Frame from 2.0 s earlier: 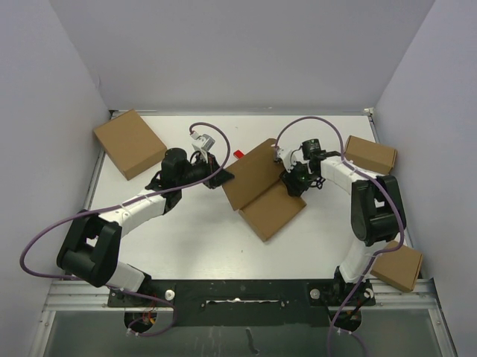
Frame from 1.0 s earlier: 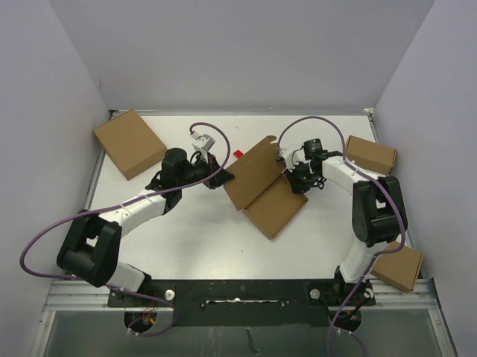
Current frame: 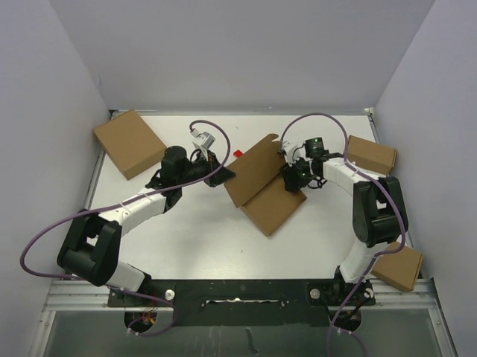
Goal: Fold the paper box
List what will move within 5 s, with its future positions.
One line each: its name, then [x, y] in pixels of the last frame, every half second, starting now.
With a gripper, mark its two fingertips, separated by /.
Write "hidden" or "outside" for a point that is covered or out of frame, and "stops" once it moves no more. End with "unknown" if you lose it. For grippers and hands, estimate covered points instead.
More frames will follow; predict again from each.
brown cardboard box with hinged lid: [265, 184] [278, 183] [287, 183] [285, 187] stops
small red block: [242, 158] hidden [242, 158] [242, 158] [242, 158] [240, 159] [236, 161] [233, 163] [211, 178] [218, 191] [259, 189]
robot's left gripper: [235, 173]/[235, 174] [249, 162]/[249, 163] [260, 155]/[263, 156] [229, 144]/[242, 144] [226, 142]/[242, 135] [229, 157]/[245, 152] [233, 161]/[246, 157] [230, 162]/[236, 161] [205, 177]/[211, 177] [215, 187]/[221, 189] [258, 187]/[262, 191]
robot's right gripper: [287, 189]/[295, 181] [318, 169]/[330, 160] [316, 174]/[328, 165] stops

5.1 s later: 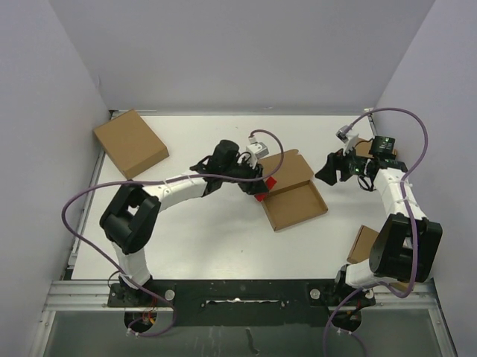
brown cardboard box with hinged lid: [285, 188] [285, 188] [285, 188] [285, 188] [285, 188] [285, 188] [285, 188] [285, 188] [284, 189] [277, 192] [272, 195]
small red block: [265, 189] [272, 194] [280, 199] [287, 204] [287, 204] [287, 204] [287, 204] [287, 204] [285, 205] [274, 211] [266, 216]
robot's left gripper: [264, 186]/[268, 190] [289, 193]/[292, 197] [288, 198]/[291, 203] [282, 195]/[290, 205] [245, 164]/[259, 174] [225, 173]/[232, 169] [242, 177]/[248, 172] [246, 175]/[249, 173] [247, 174]/[248, 173] [240, 172]/[241, 172] [240, 170]/[241, 171]
robot's right gripper: [316, 175]/[328, 167] [328, 173]/[342, 167] [329, 172]/[343, 167] [329, 173]/[343, 167] [320, 171]/[335, 161] [309, 165]/[320, 156] [310, 167]/[321, 159] [311, 167]/[322, 159] [312, 166]/[322, 160] [311, 172]/[319, 169] [306, 175]/[313, 173]

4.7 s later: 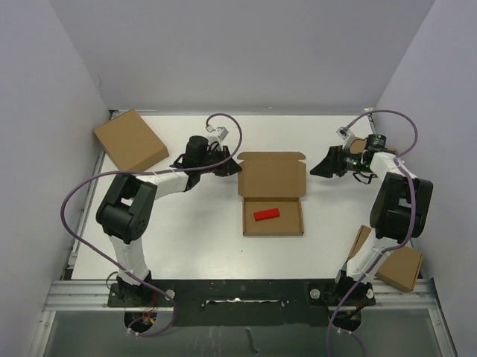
brown cardboard box with hinged lid: [272, 193] [271, 196] [270, 196] [270, 196] [271, 192] [271, 192] [271, 193] [270, 193] [265, 183] [261, 166] [261, 160]
small red block: [267, 214] [265, 217] [262, 217] [263, 216] [265, 213] [265, 213] [265, 213] [265, 213] [259, 204] [256, 185] [257, 181]
robot's left gripper: [240, 168]/[241, 169] [240, 170]/[241, 171] [240, 169]/[241, 169] [239, 169]/[240, 169] [233, 169]/[239, 169] [235, 163]/[241, 164] [238, 165]/[243, 166] [239, 166]/[241, 166] [235, 157]/[237, 157] [233, 142]/[235, 142] [234, 131]/[236, 132]
robot's right gripper: [310, 172]/[318, 170] [301, 176]/[307, 174] [301, 175]/[303, 175] [299, 176]/[299, 176] [300, 171]/[301, 170] [300, 171]/[300, 170] [299, 171]/[300, 170] [299, 171]/[299, 170] [292, 162]/[293, 161] [287, 146]/[288, 145] [288, 132]/[289, 131]

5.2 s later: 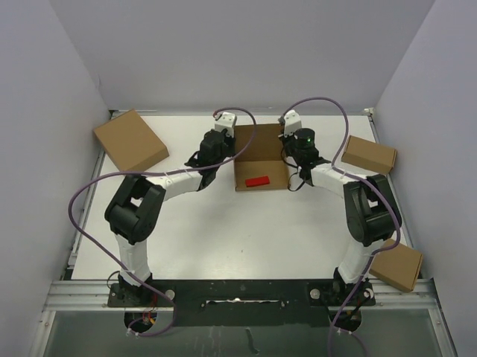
brown cardboard box with hinged lid: [261, 158] [262, 161] [259, 165] [258, 170] [258, 174] [257, 177] [258, 180] [258, 183] [259, 186] [261, 188] [265, 192]
small red block: [257, 181] [256, 182] [254, 187] [253, 190] [253, 193] [252, 195] [253, 196] [253, 196] [254, 196] [256, 196] [260, 198]
robot's left gripper: [234, 138]/[236, 138] [234, 142]/[236, 142] [233, 147]/[234, 147] [233, 151]/[234, 151] [232, 154]/[233, 155] [232, 157]/[233, 158] [232, 161]/[234, 161] [232, 166]/[234, 167] [233, 174]/[234, 175] [234, 179]/[235, 179] [237, 183]/[239, 184]
robot's right gripper: [286, 138]/[288, 138] [287, 143]/[288, 143] [286, 149]/[287, 148] [286, 154]/[288, 153] [286, 157]/[288, 156] [286, 161]/[288, 161] [285, 167]/[288, 166] [285, 170]/[287, 169] [285, 176]/[288, 175] [284, 182]/[288, 181] [281, 194]/[294, 185]

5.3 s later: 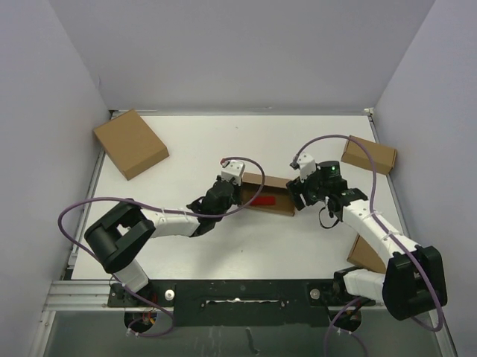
brown cardboard box with hinged lid: [268, 194] [271, 198] [273, 199] [274, 200] [274, 201] [272, 201] [271, 202] stops
robot's left gripper: [240, 183]/[242, 184] [243, 185]/[244, 185] [244, 186]/[245, 186] [244, 187]/[248, 189] [234, 192]/[247, 199] [228, 184]/[242, 190] [251, 190]/[255, 191] [247, 199]/[250, 199] [239, 190]/[248, 192] [224, 184]/[236, 183] [228, 196]/[241, 191]
robot's right gripper: [291, 199]/[306, 188] [303, 207]/[312, 190] [290, 191]/[293, 180] [279, 189]/[281, 187] [276, 194]/[278, 193] [275, 202]/[276, 200] [276, 209]/[277, 207] [275, 210]/[278, 207] [289, 198]/[294, 194] [299, 200]/[307, 200] [299, 202]/[301, 203]

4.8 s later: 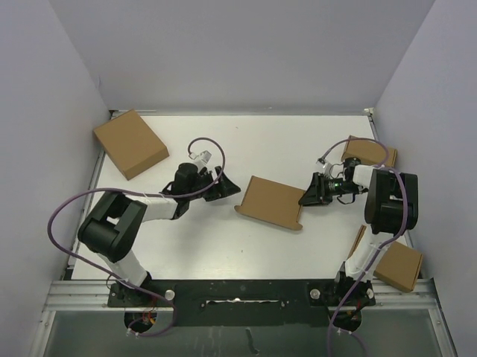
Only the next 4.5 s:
brown cardboard box with hinged lid: [271, 203] [276, 208] [279, 212] [278, 210] [272, 200] [265, 191] [259, 184] [258, 184] [257, 183] [258, 178]
robot's left gripper: [227, 192]/[240, 189] [231, 199]/[244, 191] [235, 206]/[248, 197] [248, 212]/[256, 205] [253, 209]/[256, 204] [243, 199]/[246, 193] [237, 191]/[238, 184] [238, 190]/[239, 183] [237, 190]/[238, 179] [230, 182]/[231, 159]
robot's right gripper: [299, 203]/[303, 204] [302, 201]/[303, 202] [303, 201]/[304, 202] [303, 201]/[304, 202] [303, 200]/[305, 202] [301, 181]/[309, 171] [274, 202]/[271, 174] [267, 204]/[263, 181] [265, 190]/[263, 180] [268, 178]/[269, 169]

